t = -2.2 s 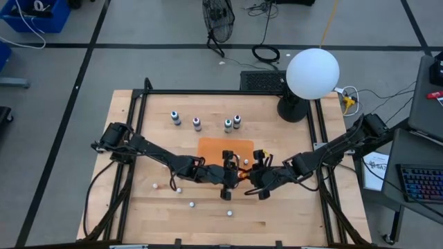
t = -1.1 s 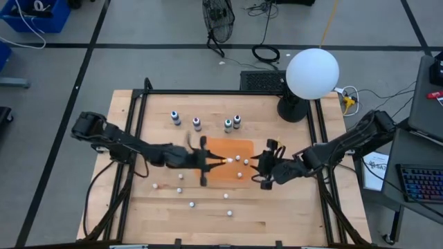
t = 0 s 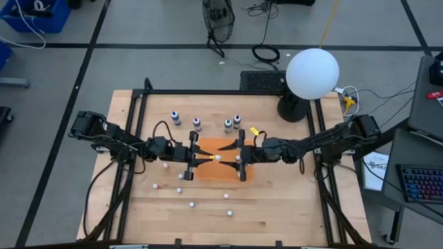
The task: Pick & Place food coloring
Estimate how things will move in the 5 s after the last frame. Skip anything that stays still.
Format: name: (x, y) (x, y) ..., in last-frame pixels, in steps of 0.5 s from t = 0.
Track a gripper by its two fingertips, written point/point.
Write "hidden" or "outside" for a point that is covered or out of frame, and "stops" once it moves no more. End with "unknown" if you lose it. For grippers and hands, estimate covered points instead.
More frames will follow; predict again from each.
robot's left gripper: (214, 156)/(214, 159) (214, 156)/(214, 158) (214, 156)/(214, 158) (214, 156)/(214, 159) (214, 156)/(214, 159) (209, 147)/(208, 160) (207, 142)/(207, 155) stops
robot's right gripper: (218, 159)/(218, 148) (218, 158)/(218, 145) (214, 158)/(215, 146) (214, 158)/(215, 146) (214, 156)/(214, 153) (221, 155)/(221, 152) (248, 144)/(248, 142) (245, 152)/(245, 150) (245, 152)/(245, 151) (245, 154)/(245, 152) (245, 155)/(246, 148)

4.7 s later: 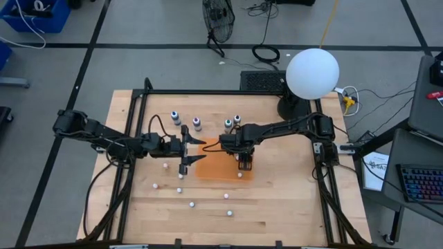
robot's right gripper: (245, 156)/(245, 150) (244, 152)/(246, 145) (237, 210)/(235, 201) (236, 214)/(232, 206) (232, 214)/(227, 207) (230, 217)/(227, 210) (230, 217)/(226, 210) (229, 216)/(226, 211) (228, 216)/(227, 213) (231, 172)/(231, 170) (234, 146)/(234, 144)

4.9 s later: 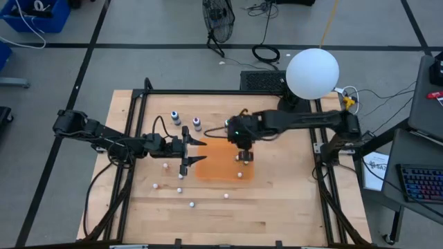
robot's right gripper: (235, 144)/(235, 141) (231, 151)/(231, 149) (225, 148)/(225, 146) (224, 151)/(224, 145) (221, 166)/(220, 158) (227, 203)/(224, 195) (227, 197)/(224, 190) (226, 200)/(223, 193) (225, 200)/(223, 194) (224, 199)/(223, 197) (228, 185)/(227, 183)

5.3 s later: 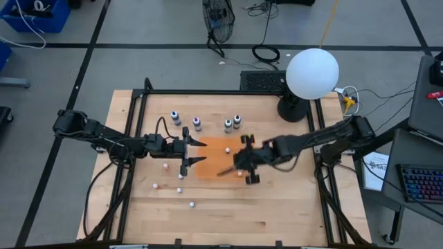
robot's right gripper: (236, 160)/(236, 158) (237, 144)/(238, 143) (239, 147)/(239, 145) (238, 149)/(238, 147) (237, 150)/(237, 144) (240, 140)/(241, 134) (271, 139)/(272, 133) (277, 144)/(277, 137) (283, 144)/(283, 137) (278, 146)/(278, 139) (277, 148)/(277, 141)

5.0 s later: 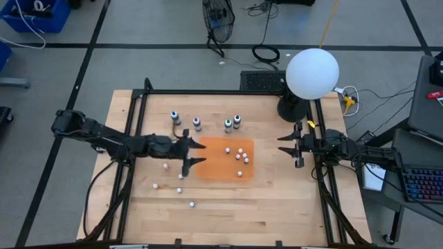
robot's left gripper: (208, 147)/(208, 158) (173, 147)/(180, 154) (158, 159)/(167, 163) (164, 165)/(172, 168) (162, 164)/(170, 168) (163, 165)/(171, 169) (167, 165)/(169, 167) (187, 147)/(189, 149) (210, 151)/(211, 154) (216, 157)/(216, 160) (218, 163)/(219, 166)

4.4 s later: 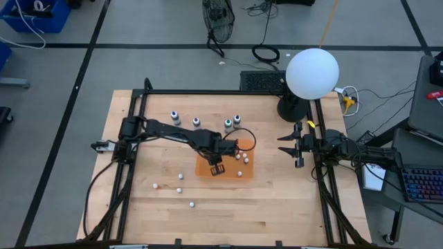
robot's left gripper: (215, 155)/(216, 158) (218, 162)/(219, 164) (219, 164)/(220, 168) (215, 151)/(218, 161) (183, 159)/(189, 169) (177, 169)/(184, 178) (177, 169)/(183, 177) (177, 172)/(182, 178) (182, 173)/(183, 175) (204, 153)/(206, 156) (208, 166)/(209, 169)

